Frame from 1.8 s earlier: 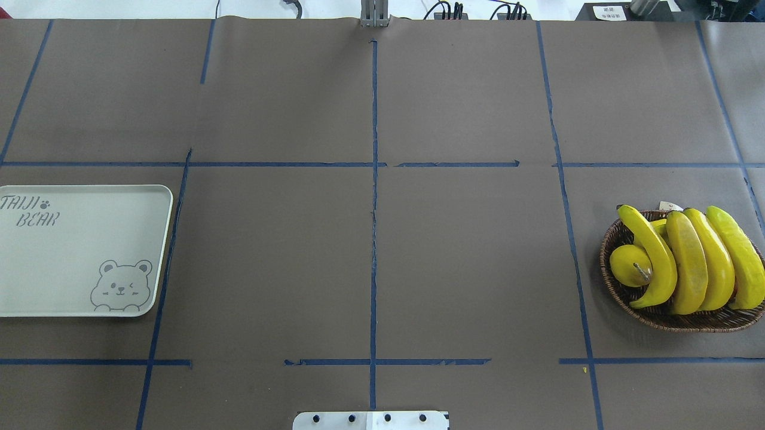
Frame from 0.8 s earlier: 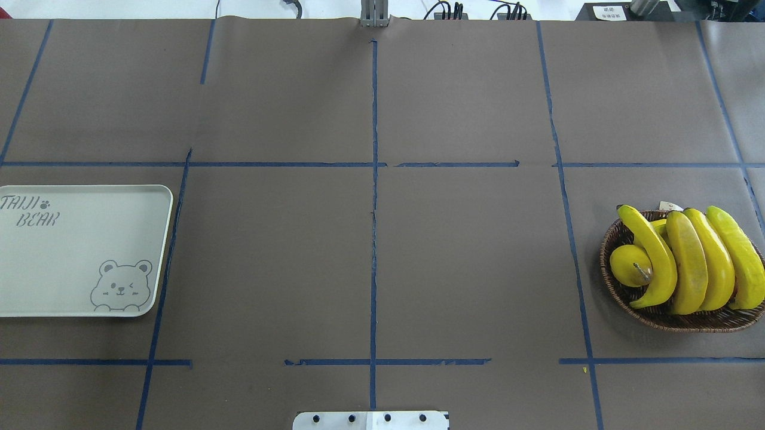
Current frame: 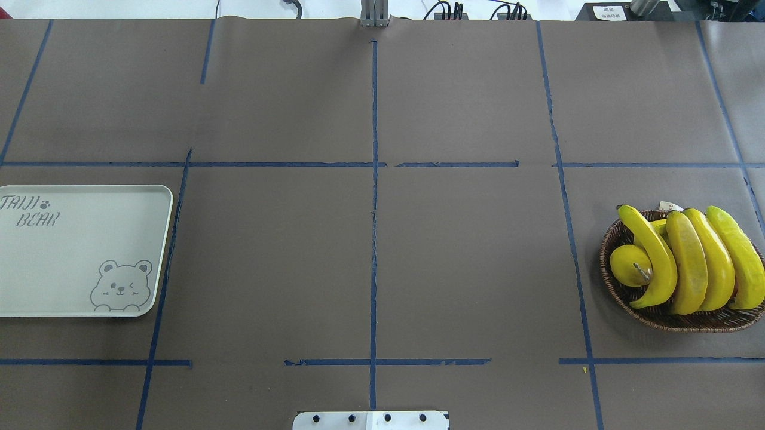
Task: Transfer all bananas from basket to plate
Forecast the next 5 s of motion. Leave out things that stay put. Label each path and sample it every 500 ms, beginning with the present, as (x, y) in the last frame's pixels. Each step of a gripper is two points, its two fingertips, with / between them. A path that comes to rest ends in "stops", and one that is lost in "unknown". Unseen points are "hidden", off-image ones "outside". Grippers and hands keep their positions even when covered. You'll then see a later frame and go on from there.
robot's right gripper: outside outside outside outside outside (759, 245)/outside (746, 250)/outside (735, 260)/outside (739, 267)/outside stops

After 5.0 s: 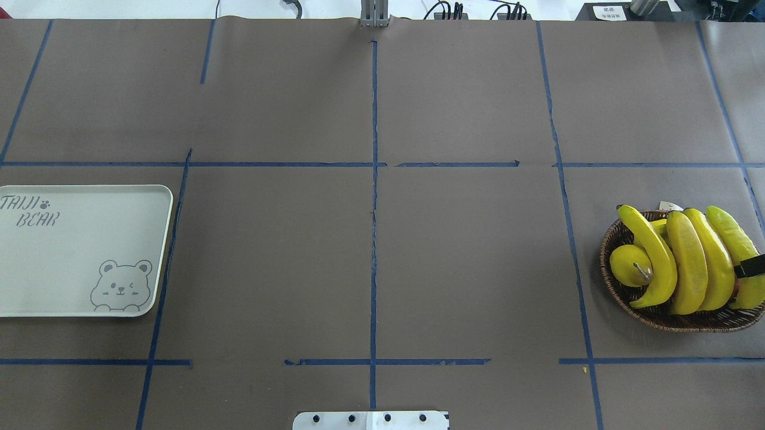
bright yellow banana: (741, 256) (744, 255) (757, 253) hidden hidden (672, 92) (585, 126) (477, 163) (423, 171) (391, 189) (368, 203)
robot's left gripper: outside outside outside outside outside outside (19, 140)/(61, 130) (135, 127)/(170, 109) (246, 132)/(273, 100) (304, 151)/(333, 117) (338, 177)/(369, 142)
robot's right gripper: (736, 272)/outside (741, 273)/(759, 270) (760, 273)/outside outside outside (715, 103)/(734, 104) (563, 143)/(583, 145) (467, 177)/(486, 181) (413, 185)/(433, 190) (380, 206)/(400, 210) (358, 219)/(378, 222)

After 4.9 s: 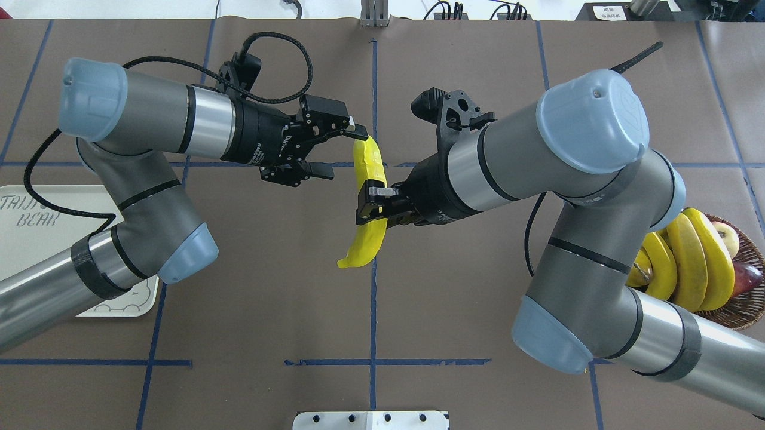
bright yellow banana: (368, 203) (365, 205) (365, 205) (364, 206) (362, 207) (310, 182) (199, 191) (67, 220) (29, 230) (12, 235) (9, 238)
robot's left gripper: (334, 172)/(365, 137) (347, 188)/(379, 152) (350, 190)/(380, 156) (363, 183)/(376, 169) (362, 183)/(374, 171) (322, 163)/(333, 150) (183, 161)/(195, 153) (70, 201)/(83, 195) (26, 212)/(41, 205) (8, 220)/(23, 215) outside/(23, 214)
robot's right gripper: (360, 218)/(380, 221) (356, 220)/(377, 223) (356, 220)/(376, 223) (354, 220)/(375, 223) (343, 212)/(388, 222) (343, 202)/(396, 215) (367, 177)/(418, 193) (386, 165)/(435, 184) (390, 162)/(439, 181) stops

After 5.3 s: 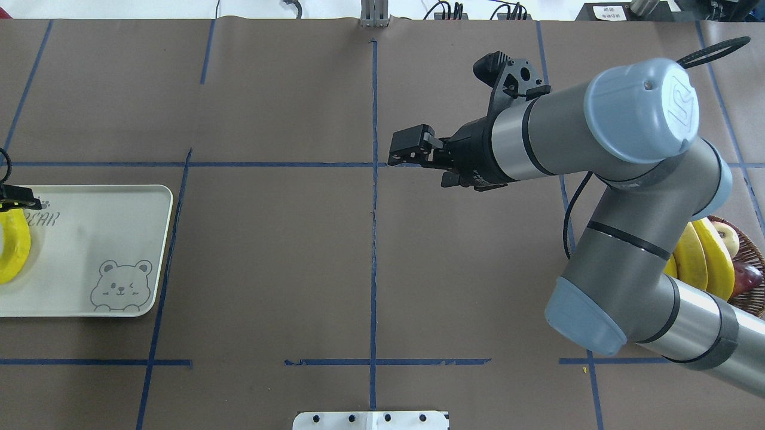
robot's left gripper: outside/(35, 205) (7, 204)/(52, 188) (46, 188)/(95, 172) (102, 203)/(149, 185) (130, 207)/(176, 187) (136, 205)/(181, 185) stops
robot's right gripper: (394, 159)/(442, 179) (435, 152)/(482, 172) (510, 176)/(561, 184) (604, 208)/(657, 206) (660, 234)/(712, 234) (679, 249)/(724, 250) (678, 258)/(720, 259) (677, 270)/(714, 270) (680, 273)/(712, 273) (682, 272)/(706, 273) (692, 262)/(714, 263)

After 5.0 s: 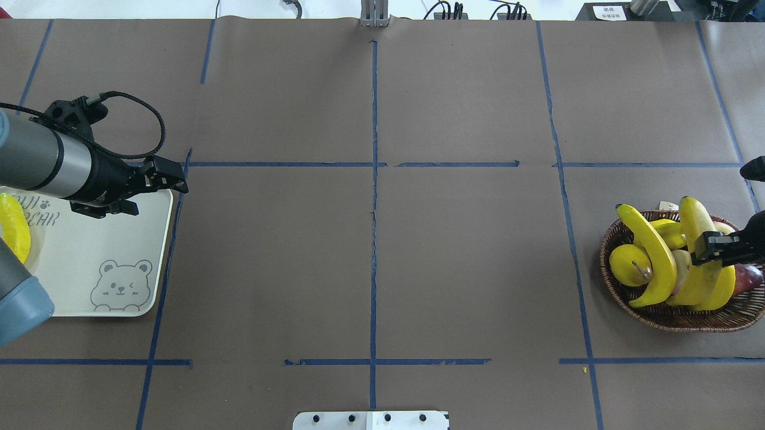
dark yellow banana: (699, 252) (692, 209) (576, 168) (451, 192) (393, 213) (367, 238) (362, 244) (362, 244) (362, 245) (352, 238) (256, 243)
robot's left gripper: (138, 208)/(183, 188) (142, 208)/(187, 188) (171, 196)/(216, 175) (243, 188)/(283, 158) (289, 194)/(326, 161) (314, 189)/(352, 155) (336, 219)/(377, 188) (344, 228)/(381, 200) (360, 221)/(375, 210) (350, 211)/(365, 199) (258, 188)/(273, 178)
robot's right gripper: (694, 260)/(716, 261) (698, 215)/(719, 218) (566, 172)/(586, 175) (441, 198)/(462, 201) (387, 222)/(409, 222) (359, 250)/(382, 248) (357, 252)/(380, 250) (357, 252)/(380, 250) (355, 251)/(380, 251) (340, 245)/(395, 249) (351, 229)/(405, 236)

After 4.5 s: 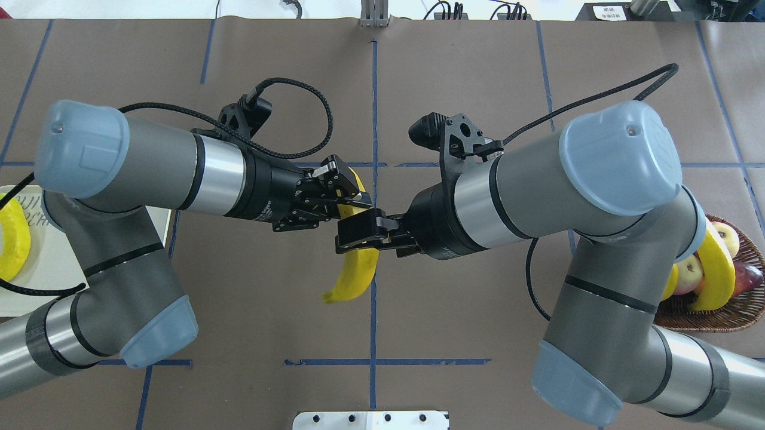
dark yellow banana: (356, 238) (261, 243) (166, 249) (71, 254) (39, 248) stops
robot's left gripper: (352, 212)/(367, 201) (264, 188)/(279, 178) (130, 212)/(147, 205) (66, 234)/(83, 228) (34, 229)/(52, 225) (26, 230)/(44, 225) (20, 229)/(55, 221) (29, 213)/(80, 202) (74, 184)/(122, 169) (130, 189)/(175, 171) (173, 202)/(218, 184)
robot's right gripper: (340, 245)/(395, 249) (349, 231)/(404, 237) (395, 202)/(446, 212) (426, 189)/(475, 201) (426, 187)/(475, 199) (425, 185)/(474, 198) (428, 183)/(476, 196) (450, 172)/(498, 186) (546, 176)/(592, 188) (645, 223)/(695, 223) (695, 258)/(748, 259)

